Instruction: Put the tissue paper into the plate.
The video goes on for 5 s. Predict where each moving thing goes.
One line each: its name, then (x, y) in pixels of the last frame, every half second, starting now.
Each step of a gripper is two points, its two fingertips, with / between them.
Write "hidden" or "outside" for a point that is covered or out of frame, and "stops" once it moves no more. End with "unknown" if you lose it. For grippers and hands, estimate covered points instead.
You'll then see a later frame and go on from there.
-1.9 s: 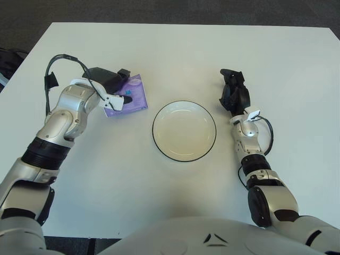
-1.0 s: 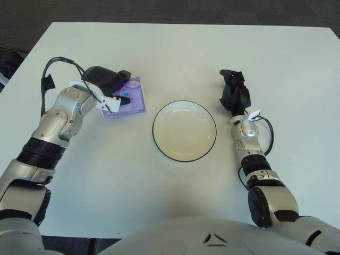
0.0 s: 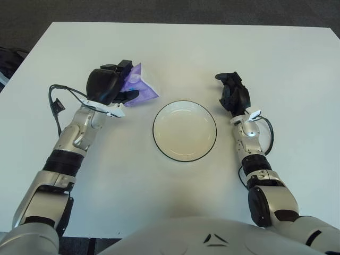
purple tissue pack: (134, 87) (136, 73) (143, 63) (164, 63) (183, 80) (195, 104) (195, 108) (194, 112) (193, 114) (191, 108) (186, 106)
left gripper: (139, 92)/(132, 72) (137, 81)/(127, 59) (142, 73)/(130, 47) (159, 75)/(150, 45) (175, 92)/(173, 59) (186, 113)/(193, 81) (186, 116)/(194, 85) (185, 119)/(194, 88) (184, 121)/(195, 91) (184, 116)/(192, 87) (180, 113)/(191, 79)

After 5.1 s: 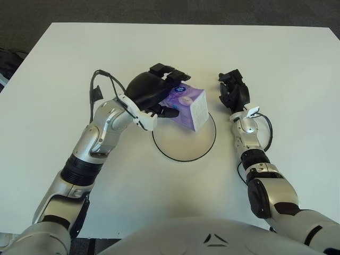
purple tissue pack: (184, 106) (195, 120) (197, 119) stops
left gripper: (179, 113)/(190, 78) (179, 113)/(192, 71) (178, 116)/(192, 75) (176, 117)/(193, 75) (170, 104)/(184, 61) (161, 82)/(171, 37) (129, 52)/(129, 10) (115, 50)/(109, 13) (118, 66)/(111, 34) (122, 82)/(114, 55) (123, 87)/(115, 61)

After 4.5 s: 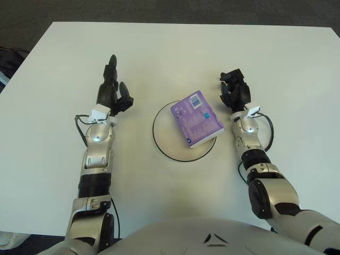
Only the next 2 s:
left gripper: (122, 82)/(114, 55) (123, 87)/(115, 61) (124, 93)/(117, 67) (125, 99)/(118, 73) (125, 98)/(117, 72)

